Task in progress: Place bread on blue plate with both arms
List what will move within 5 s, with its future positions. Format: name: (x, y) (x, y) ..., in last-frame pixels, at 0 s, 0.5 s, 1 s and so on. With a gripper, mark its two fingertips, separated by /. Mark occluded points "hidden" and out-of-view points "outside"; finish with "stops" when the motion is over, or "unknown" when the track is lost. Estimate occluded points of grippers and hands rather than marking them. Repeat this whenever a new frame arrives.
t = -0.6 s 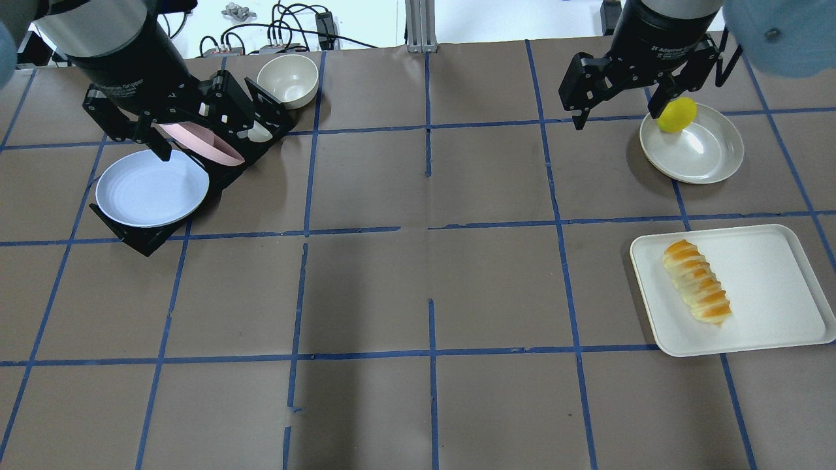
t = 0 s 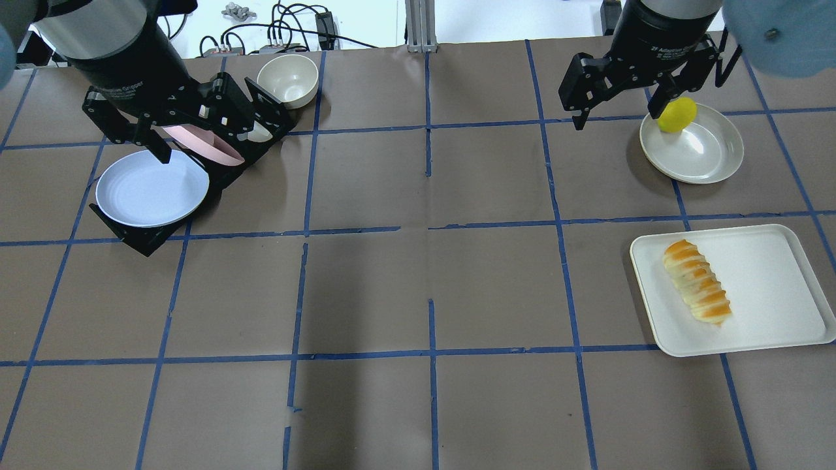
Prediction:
blue plate: (153, 187) (153, 187) (153, 187) (153, 187) (153, 187) (153, 186) (152, 183) (130, 179) (113, 182) (200, 184) (297, 185)
golden bread roll: (696, 281) (696, 281) (696, 281) (696, 281) (696, 281) (697, 282) (706, 281) (738, 252) (792, 190) (744, 172) (686, 158)
robot's left gripper: (172, 157)/(244, 151) (104, 160)/(171, 151) (30, 164)/(86, 154) (39, 168)/(79, 161) (82, 180)/(115, 174) (103, 184)/(124, 180) (112, 173)/(113, 173) (87, 169)/(88, 168) (62, 167)/(63, 166) (154, 179)/(156, 179) (299, 173)/(301, 173)
robot's right gripper: (579, 124)/(648, 114) (597, 139)/(659, 120) (682, 192)/(729, 171) (688, 245)/(728, 231) (676, 269)/(714, 255) (676, 274)/(712, 261) (689, 281)/(704, 276) (728, 245)/(734, 243) (780, 182)/(788, 180) (733, 131)/(742, 129) (647, 141)/(654, 139)

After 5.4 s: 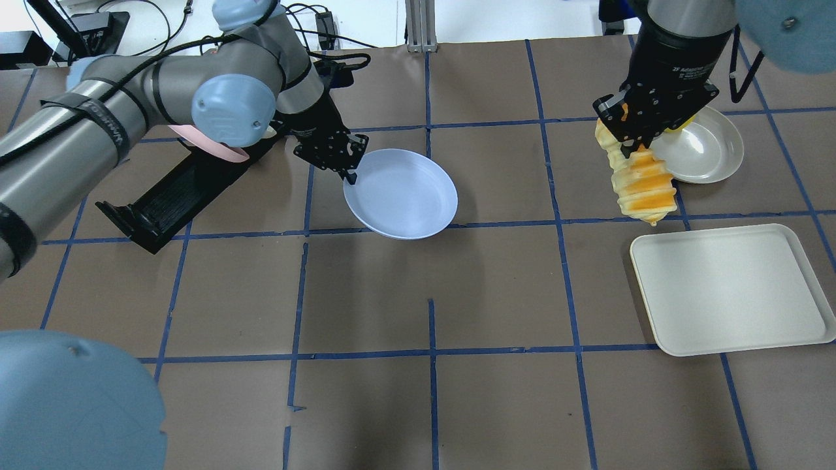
blue plate: (400, 193) (425, 212) stops
golden bread roll: (636, 172) (583, 175) (520, 178) (486, 184) (447, 206) (437, 218) stops
robot's left gripper: (353, 181)/(355, 181) (379, 195)/(383, 195) (326, 179)/(361, 179) (243, 157)/(297, 159) (202, 137)/(265, 140) (174, 128)/(240, 130) (175, 133)/(240, 133) (181, 136)/(244, 136) (164, 127)/(231, 127) (162, 141)/(229, 141) (166, 141)/(233, 142)
robot's right gripper: (626, 156)/(633, 154) (573, 158)/(579, 157) (514, 158)/(519, 157) (483, 163)/(488, 162) (441, 187)/(445, 186) (429, 201)/(433, 200) (423, 202)/(429, 200) (410, 204)/(447, 194) (426, 160)/(475, 146) (458, 122)/(511, 110) (542, 79)/(601, 72)

